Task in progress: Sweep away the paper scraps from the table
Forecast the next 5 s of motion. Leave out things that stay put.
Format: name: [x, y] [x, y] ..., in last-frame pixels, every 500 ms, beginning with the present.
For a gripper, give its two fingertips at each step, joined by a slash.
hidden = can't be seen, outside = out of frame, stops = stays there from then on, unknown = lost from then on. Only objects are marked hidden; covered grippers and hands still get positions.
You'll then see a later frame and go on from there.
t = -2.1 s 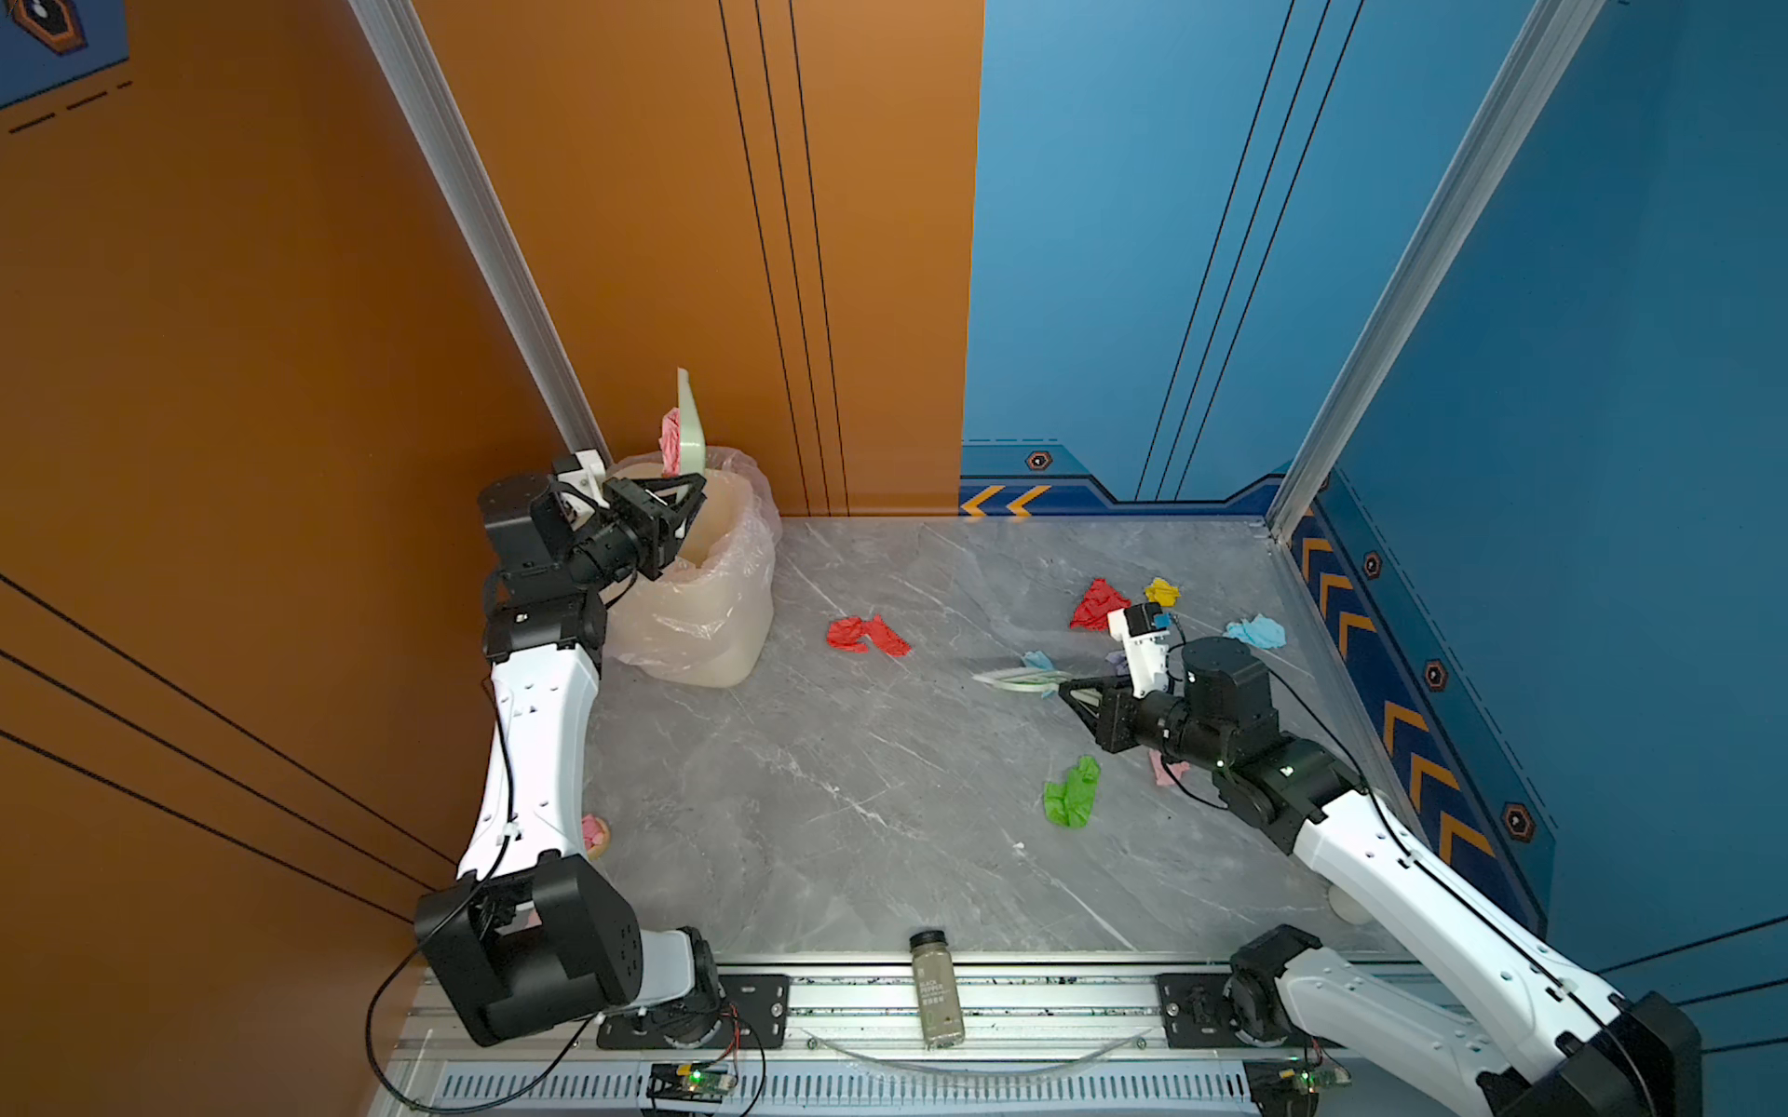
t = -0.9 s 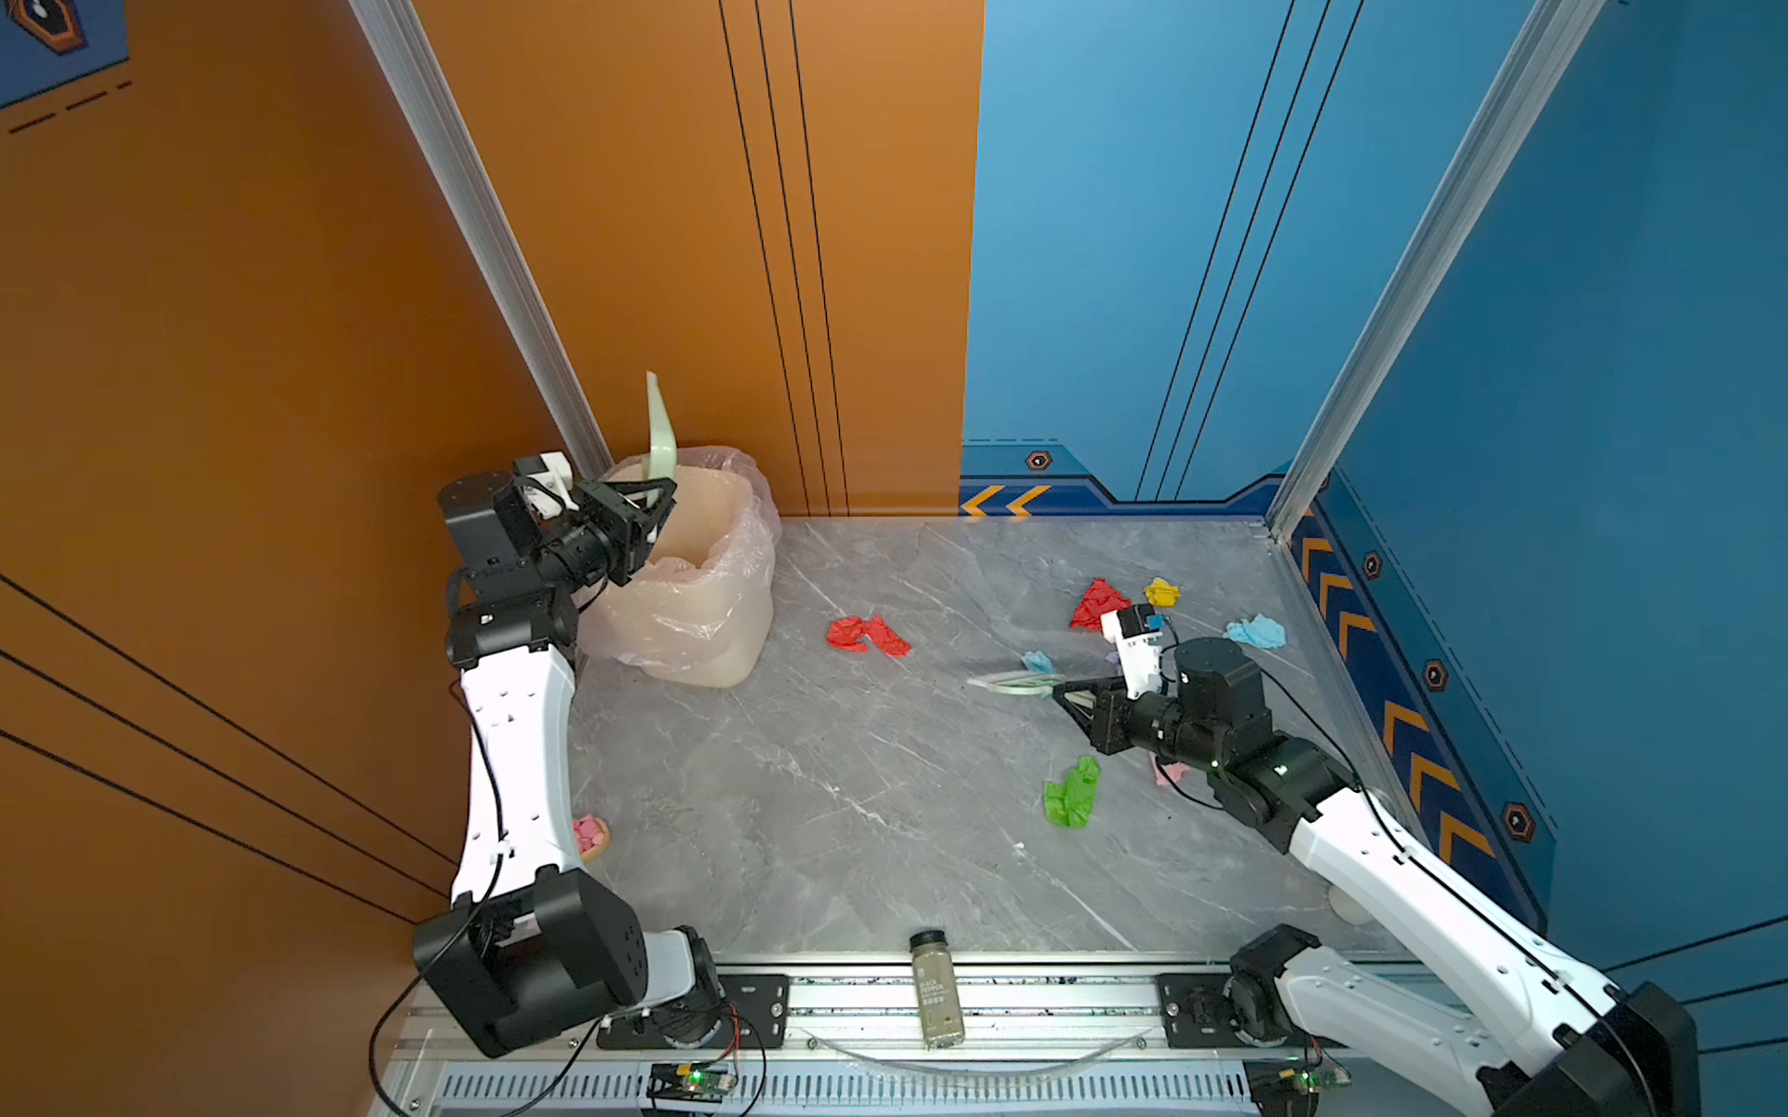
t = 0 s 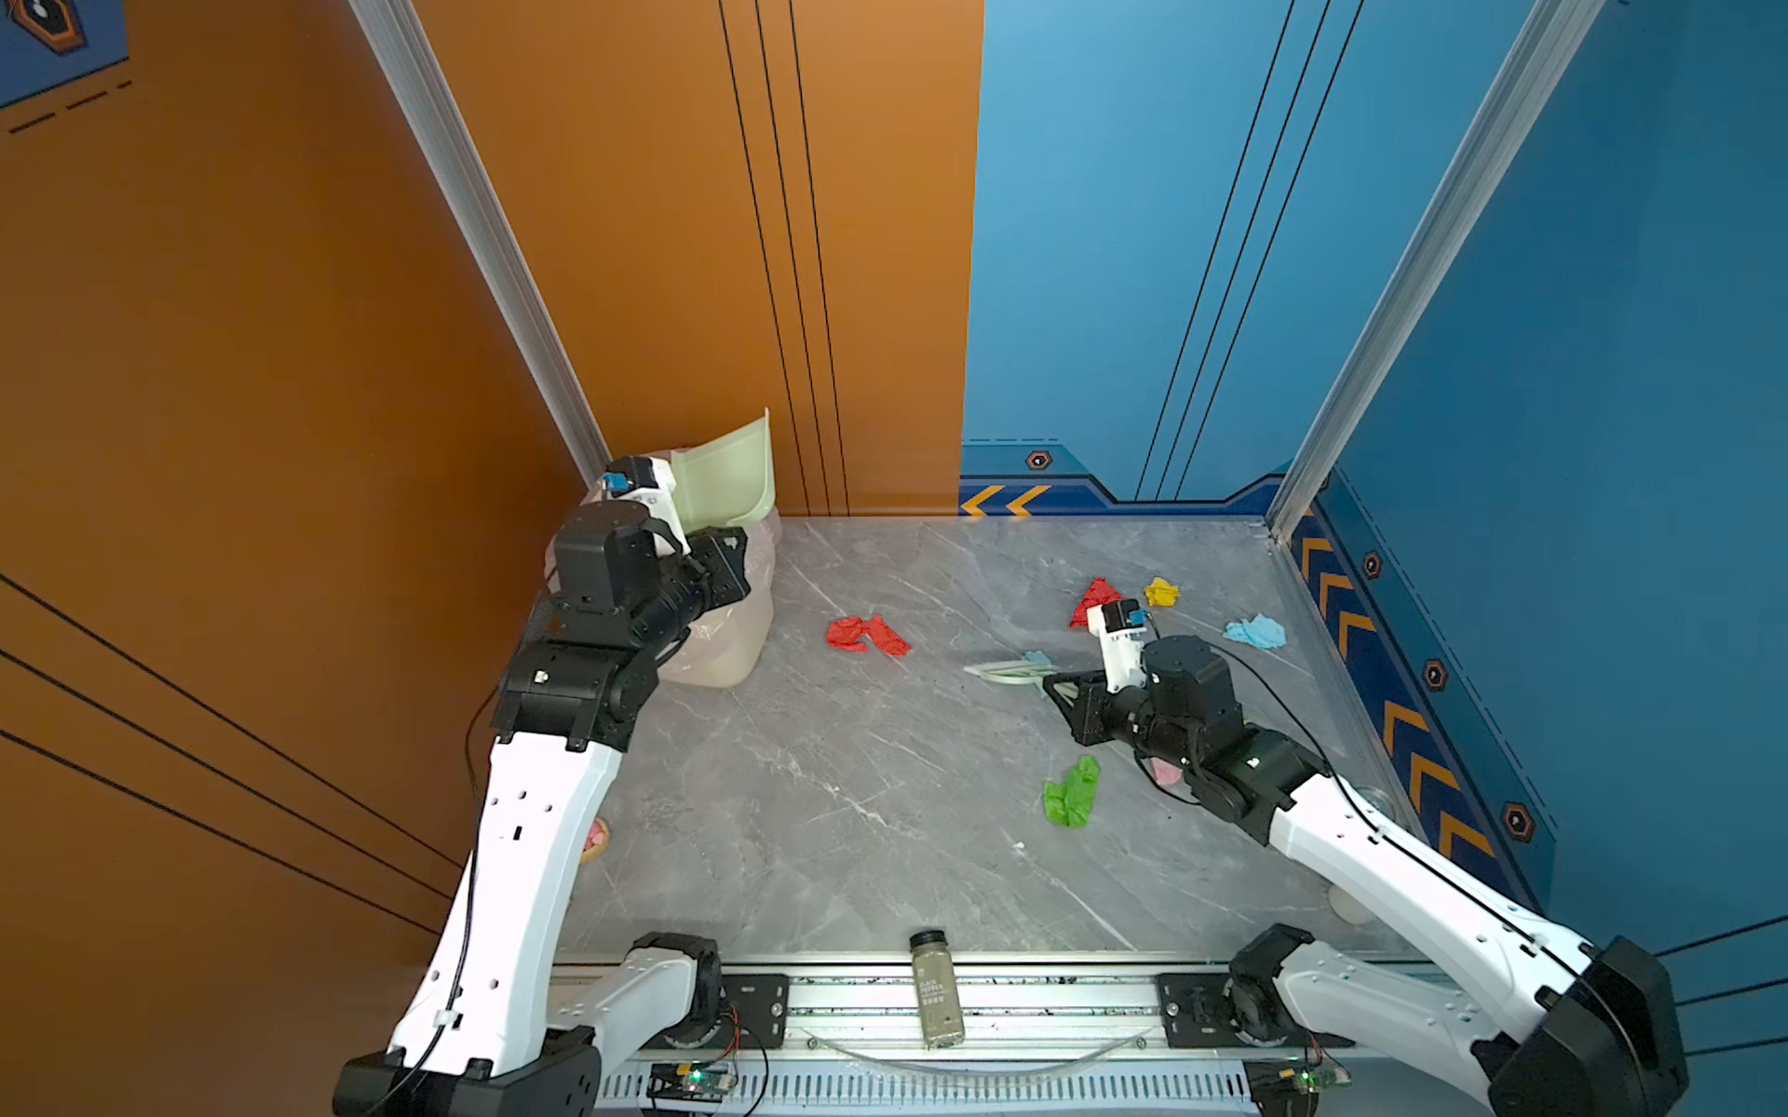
pale green dustpan: [721, 480] [813, 578] [824, 664] [834, 709] [845, 740] [860, 750] [896, 748] [921, 758] stops
pale green hand brush: [1017, 673] [995, 637] [922, 588] [887, 606] [881, 639] [957, 653] [1025, 633] [1050, 647] [1014, 677] [995, 669] [969, 663]
long red paper scrap: [866, 637] [866, 637] [866, 637] [866, 637] [881, 642] [948, 666] [972, 673] [970, 673] [957, 674] [938, 678] [937, 689]
light blue paper scrap: [1039, 673] hidden [1039, 673] [1039, 673] [1039, 673] [1039, 673] [1039, 673] [1033, 676] [1000, 689] [978, 698] [980, 700]
robot's left gripper: [730, 542]/[745, 537] [794, 626]/[810, 625] [803, 717]/[818, 718] [807, 767]/[822, 769] [810, 780]/[825, 782] [825, 784]/[839, 787] [862, 774]/[876, 779] [888, 786]/[901, 792] stops
robot's right gripper: [1046, 682]/[1056, 680] [1014, 643]/[1026, 642] [934, 590]/[945, 587] [876, 597]/[885, 593] [889, 638]/[898, 633] [974, 658]/[984, 653] [1049, 628]/[1061, 627] [1064, 650]/[1077, 651] [1017, 682]/[1029, 685] [1010, 647]/[1020, 650] [954, 622]/[963, 623]

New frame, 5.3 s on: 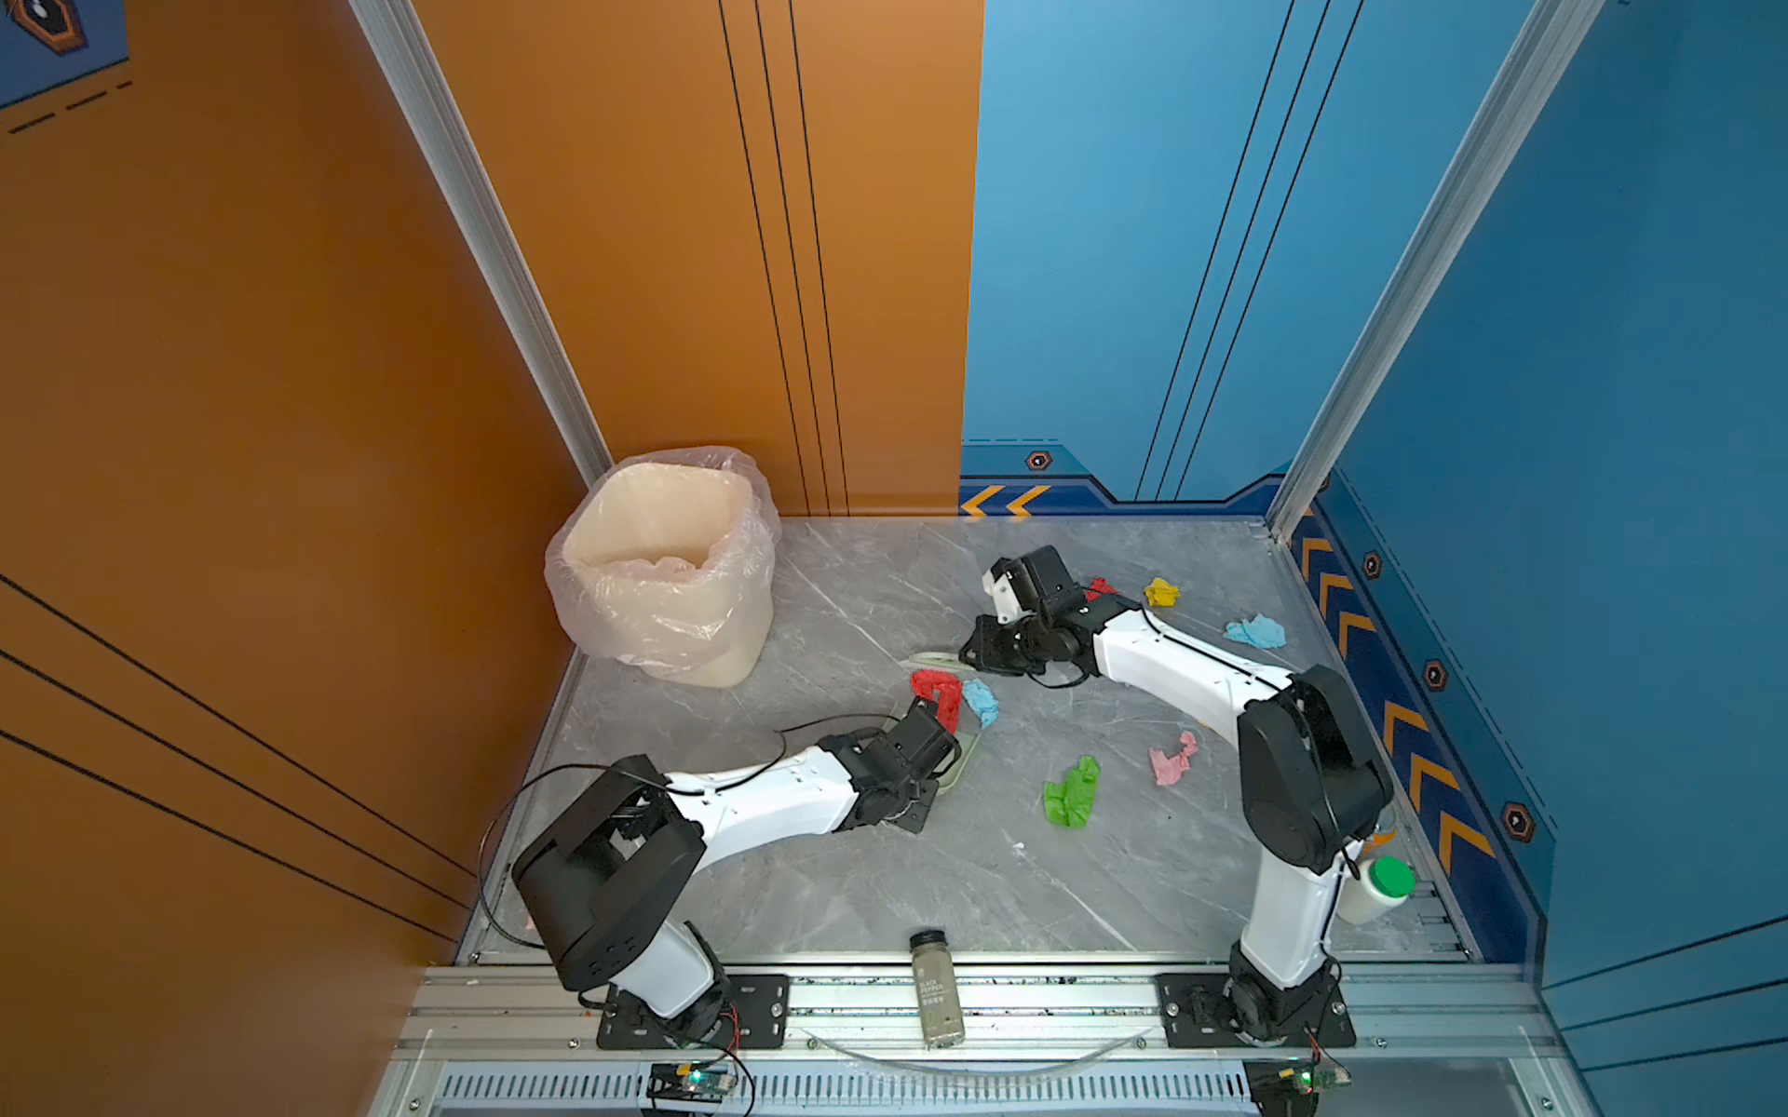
pale green dustpan: [930, 760] [930, 760] [930, 760] [930, 760] [930, 760] [912, 758] [896, 758] [892, 761] [889, 765] [890, 769] [910, 775]
pale green hand brush: [953, 659] [959, 680] [1009, 662] [981, 709] [981, 712] [988, 754] [995, 782] [995, 755] [995, 728] [991, 706] [970, 703]
long red paper scrap: [936, 695] [936, 723] [936, 723] [942, 751] [964, 824] [964, 827] [963, 823] [961, 791] [958, 760] [954, 734] [946, 729]
light blue paper scrap: [981, 701] [981, 712] [981, 712] [964, 729] [950, 748] [928, 750] [910, 752] [907, 756] [905, 759] [906, 764] [927, 770]
robot's left gripper: [896, 788]/[909, 794] [896, 786]/[909, 792] [896, 786]/[909, 792] [896, 786]/[909, 791] [897, 786]/[911, 791] [882, 788]/[896, 793] [862, 787]/[876, 792] [856, 794]/[870, 799] [853, 799]/[867, 803] [853, 804]/[866, 809] [871, 817]/[884, 824]
robot's right gripper: [961, 657]/[972, 658] [960, 683]/[970, 685] [1021, 661]/[1032, 664] [990, 709]/[1002, 711] [990, 706]/[1000, 709] [1024, 689]/[1035, 691] [1015, 807]/[1024, 808] [994, 802]/[1004, 804] [997, 699]/[1006, 701] [1028, 685]/[1038, 688] [995, 689]/[1006, 691]

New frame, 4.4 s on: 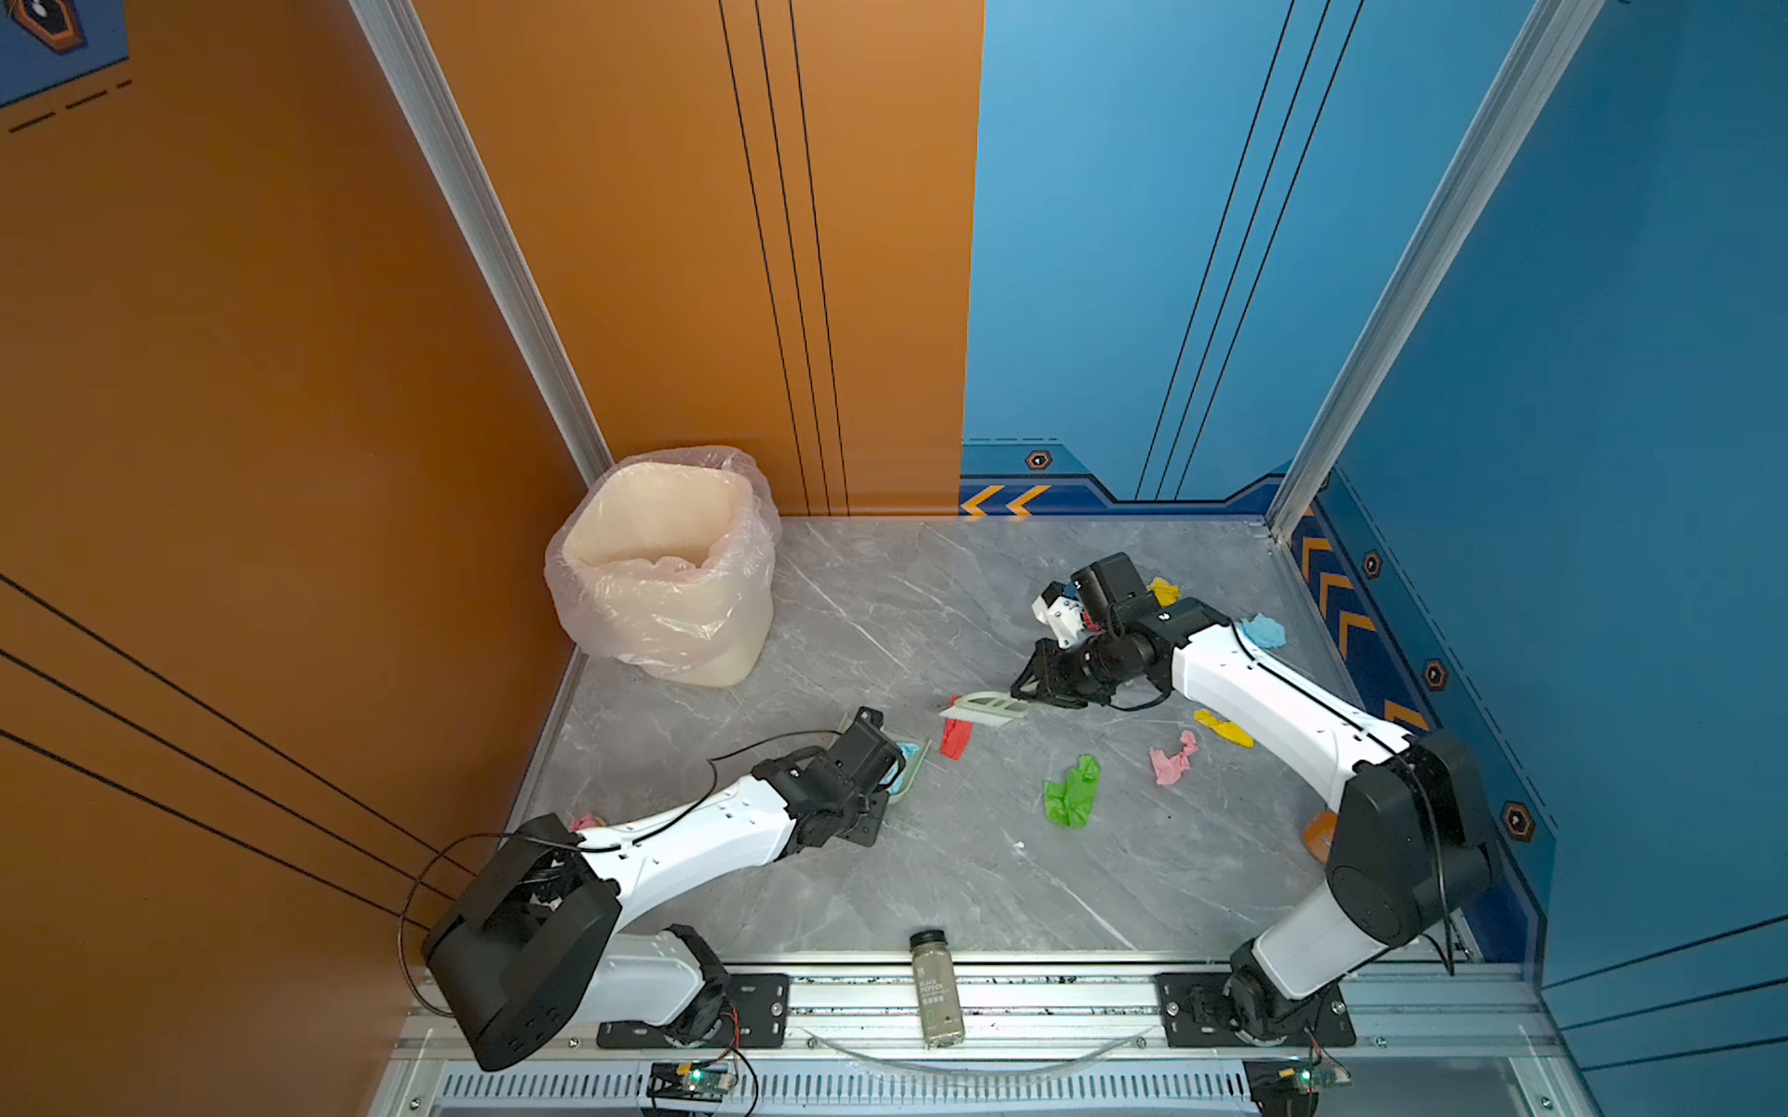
pale green dustpan: [886, 768] [906, 774] [924, 777] [930, 771] [930, 771] [927, 766] [912, 742] [897, 718] [869, 651] [810, 570] [766, 536]
long red paper scrap: [956, 734] [948, 730] [942, 727] [944, 732] [942, 747] [939, 747] [926, 724] [916, 701] [886, 631] [821, 547] [774, 514]
light blue paper scrap: [902, 762] [923, 769] [940, 772] [947, 766] [947, 769] [945, 769] [937, 747] [928, 723] [897, 662] [835, 575] [789, 539]
robot's left gripper: [851, 802]/[864, 807] [865, 818]/[879, 824] [884, 813]/[897, 820] [890, 809]/[902, 816] [890, 809]/[902, 816] [891, 806]/[904, 813] [878, 794]/[891, 800] [867, 759]/[881, 765] [838, 698]/[854, 704] [785, 624]/[803, 627] [721, 582]/[739, 581]
robot's right gripper: [1016, 692]/[1026, 694] [1010, 687]/[1020, 689] [970, 696]/[981, 698] [990, 679]/[1001, 681] [975, 726]/[986, 727] [998, 710]/[1008, 711] [1028, 670]/[1038, 672] [1039, 674]/[1050, 677] stops

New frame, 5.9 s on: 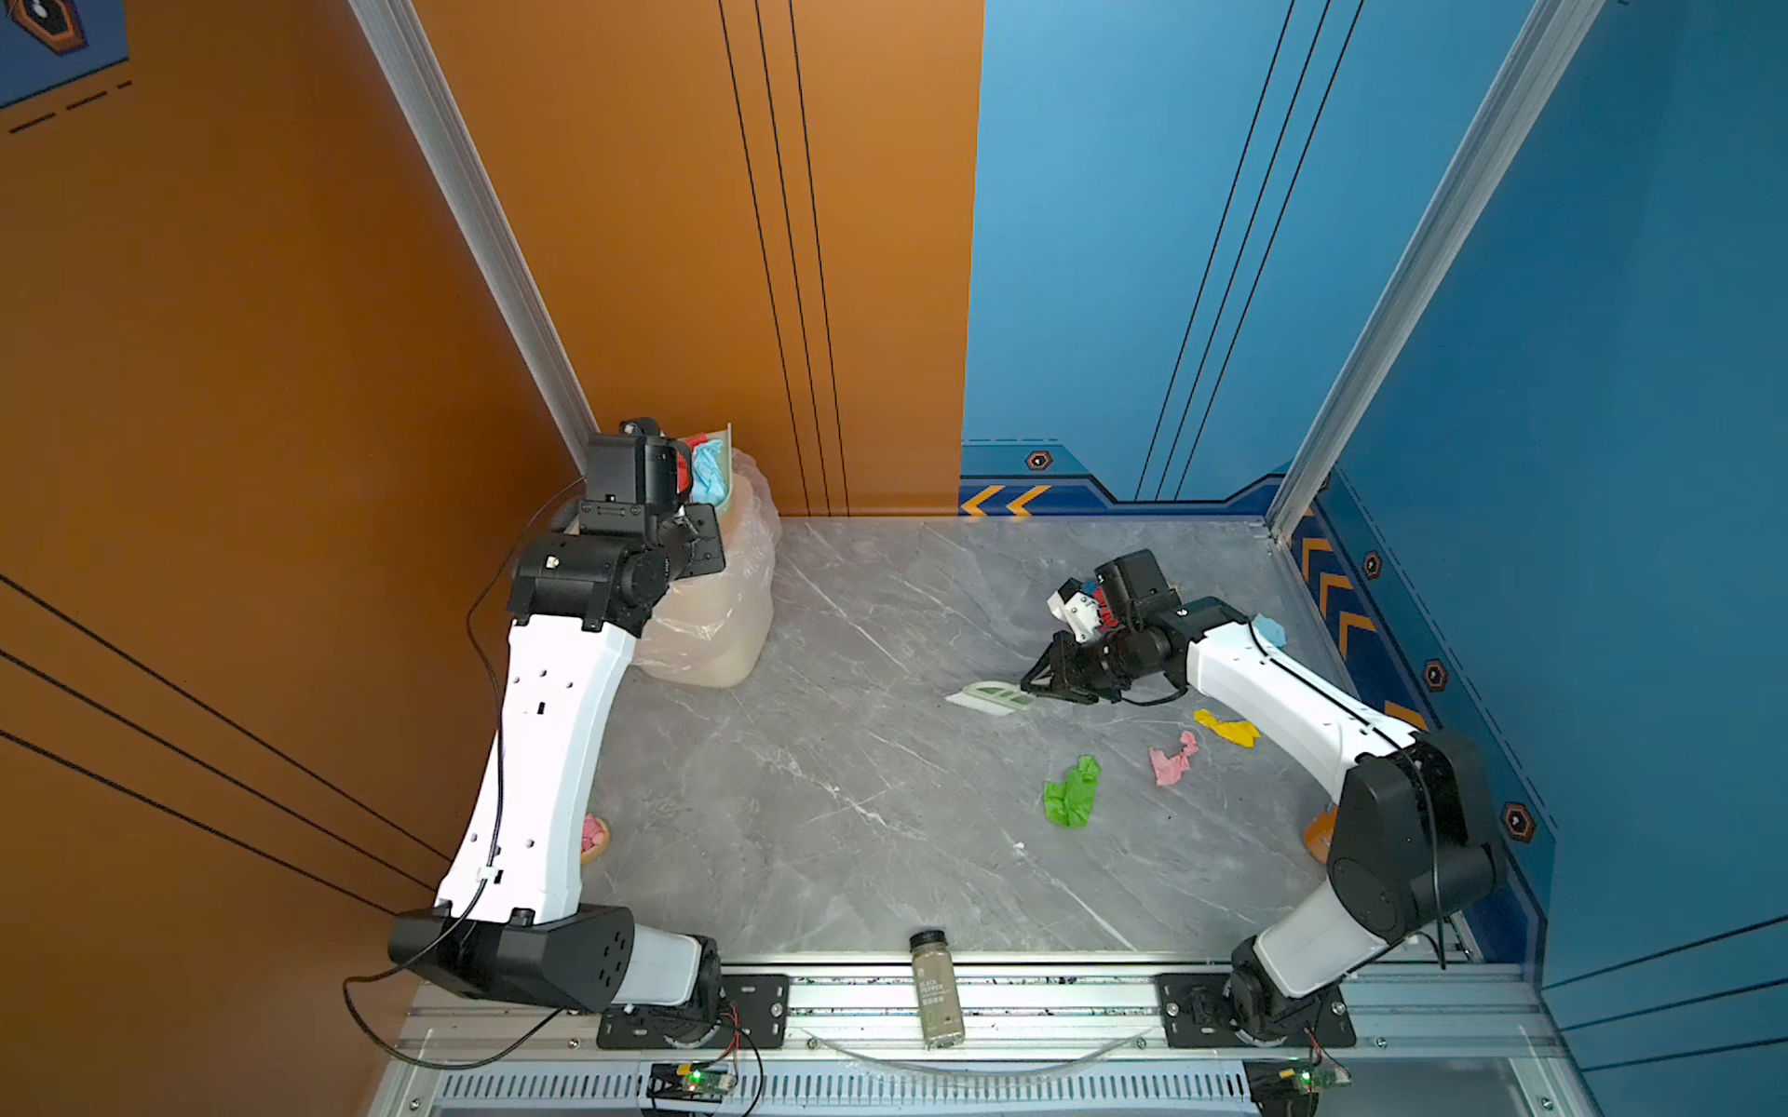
pale green dustpan: [687, 475] [672, 487] [657, 495] [648, 497] hidden [631, 475] [620, 483] [620, 487] [620, 491] [649, 451] [734, 448]
pale green hand brush: [1000, 695] [1000, 695] [997, 694] [990, 695] [983, 698] [983, 698] [983, 698] [983, 698] [983, 698] [993, 684] [1025, 666]
light blue paper scrap: [707, 475] [693, 482] [680, 491] [673, 500] hidden hidden hidden hidden hidden hidden hidden
robot's left gripper: [677, 535]/[695, 532] [662, 544]/[679, 541] [641, 552]/[658, 551] [620, 556]/[639, 557] [614, 538]/[632, 544] [612, 521]/[627, 530] [599, 524]/[612, 536] [591, 528]/[602, 542] [591, 528]/[600, 543] [622, 478]/[637, 491] [673, 486]/[692, 493]

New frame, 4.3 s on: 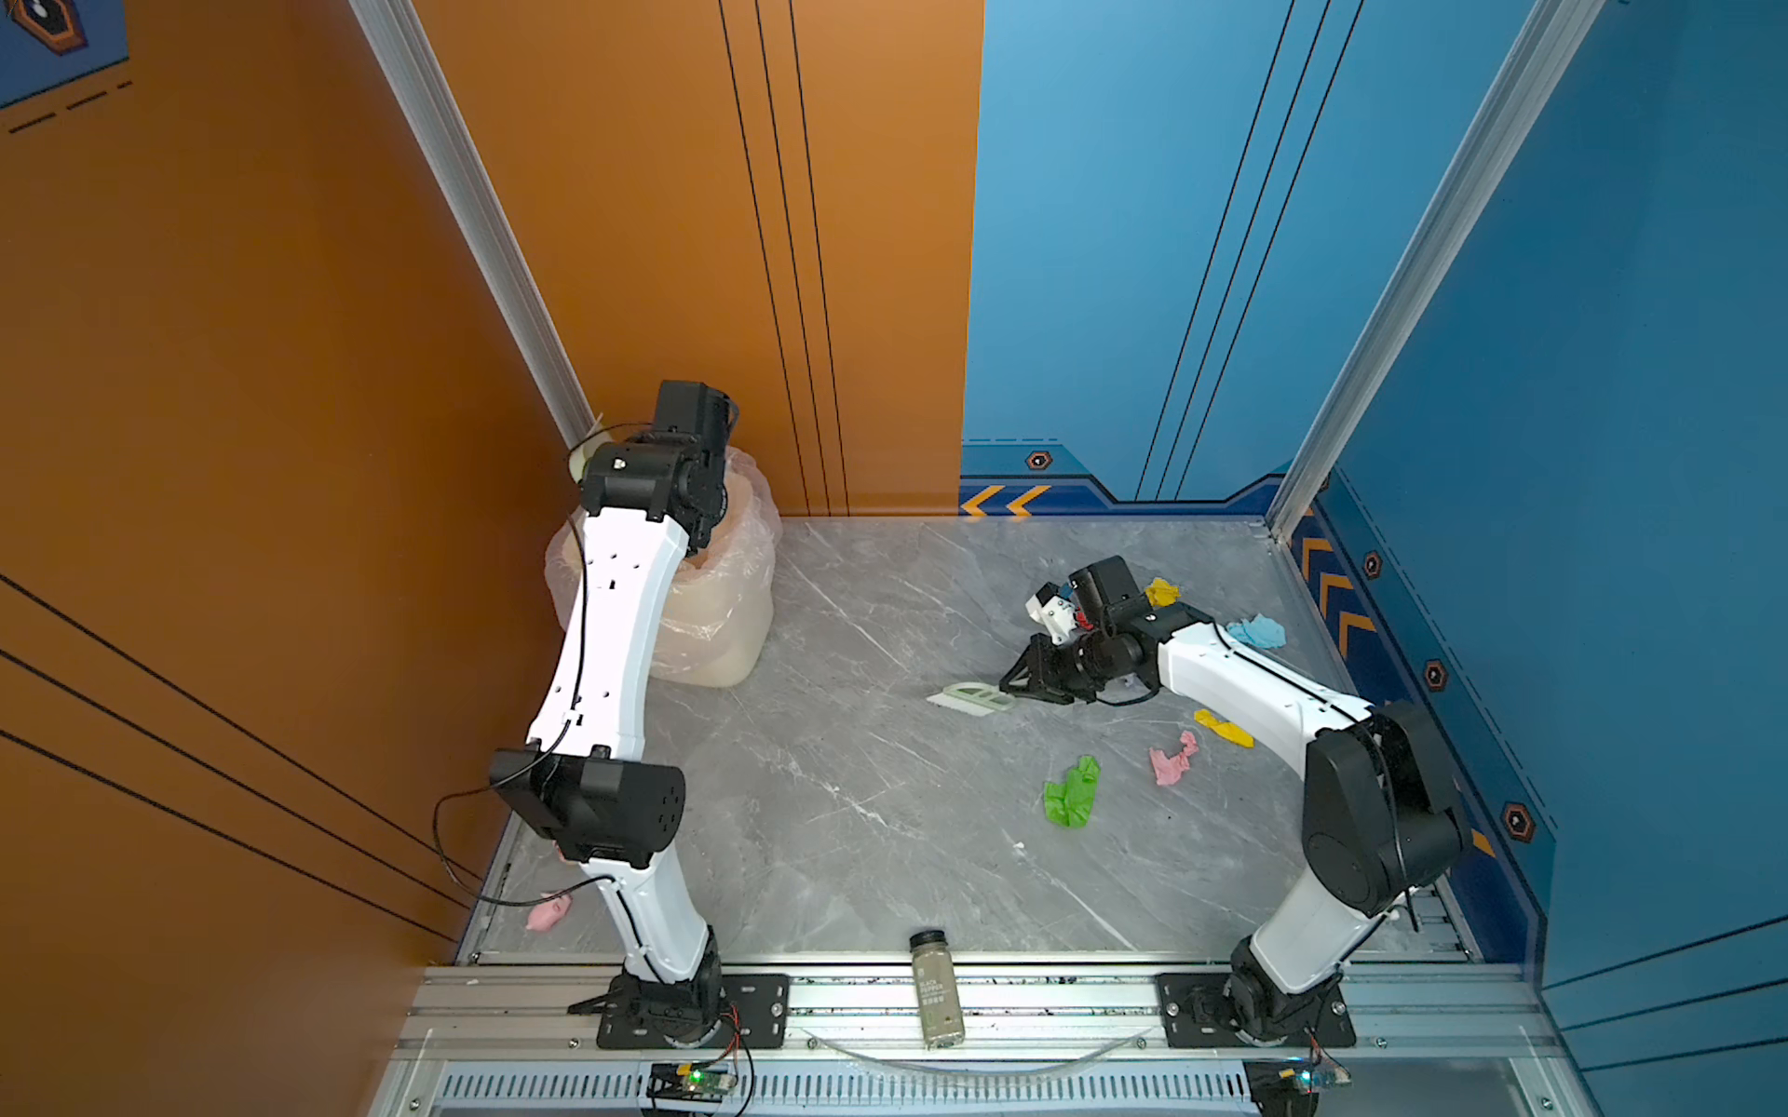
pale green dustpan: [617, 461] [696, 436] [791, 466] [908, 552] [975, 624] [967, 671] [954, 676] [964, 696] [991, 734] [1023, 771] [1037, 774]
pale green hand brush: [983, 698] [1009, 662] [1050, 673] [1106, 693] [1154, 692] [1108, 737] [1071, 785] [1096, 749] [1124, 674] [1139, 691] [1119, 706]
green paper scrap: [1070, 793] [1070, 793] [1070, 793] [1070, 793] [1070, 793] [1070, 793] [1074, 777] [1083, 741] [1087, 712] stops
robot's left gripper: [592, 502]/[604, 516] [664, 481]/[681, 491] [753, 515]/[771, 522] [894, 601]/[909, 608] [932, 660]/[946, 667] [935, 702]/[948, 709] [918, 705]/[931, 711] [919, 721]/[932, 726] [949, 761]/[960, 770] [976, 790]/[986, 801] [991, 790]/[1000, 801]
robot's right gripper: [1003, 687]/[1011, 690] [1036, 657]/[1045, 660] [1072, 669]/[1083, 672] [1126, 709]/[1139, 712] [1176, 695]/[1190, 701] [1121, 732]/[1133, 737] [1080, 794]/[1092, 797] [1119, 719]/[1131, 724] [1143, 666]/[1155, 671] [1148, 681]/[1160, 686] [1124, 703]/[1137, 705]

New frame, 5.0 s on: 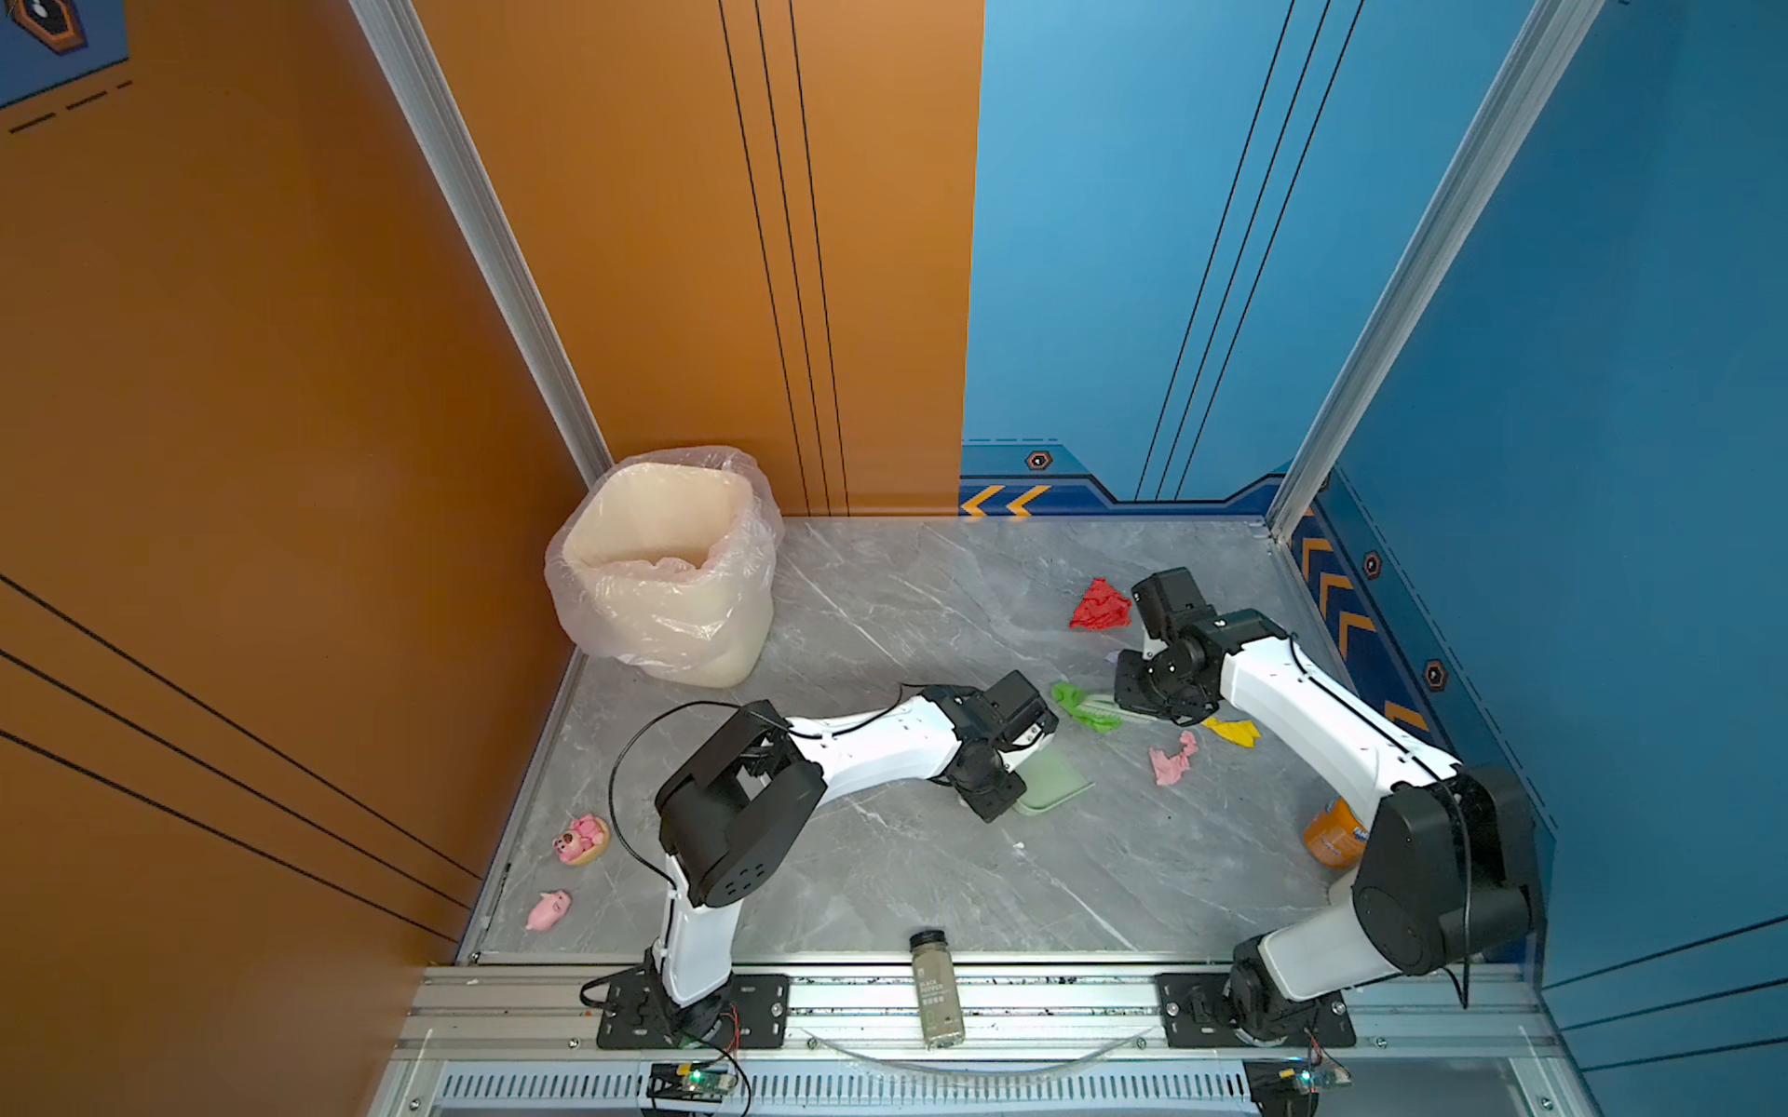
pale green hand brush: [1123, 704] [1105, 724] [1118, 728] [1142, 663] [1113, 670] [1098, 724] [1169, 717] [1155, 750] [1114, 739] [1134, 723] [1137, 729]
green paper scrap: [1084, 709] [1062, 737] [1050, 765] stops
small purple paper scrap: hidden [1126, 665] [1126, 665] [1126, 665] [1097, 683] [1067, 728] stops
pink paper scrap: [1173, 760] [1173, 760] [1173, 760] [1173, 760] [1173, 760] [1173, 760] [1171, 761] [1144, 766] [1084, 751] stops
robot's right gripper: [1127, 700]/[1140, 703] [1096, 744]/[1109, 744] [1143, 726]/[1157, 728] [1170, 647]/[1183, 652] [1124, 655]/[1136, 658] [1093, 719]/[1106, 721] [1200, 717]/[1214, 723] [1164, 760]/[1177, 765] [1123, 736]/[1134, 741] [1163, 714]/[1175, 720] [1128, 735]/[1141, 738]

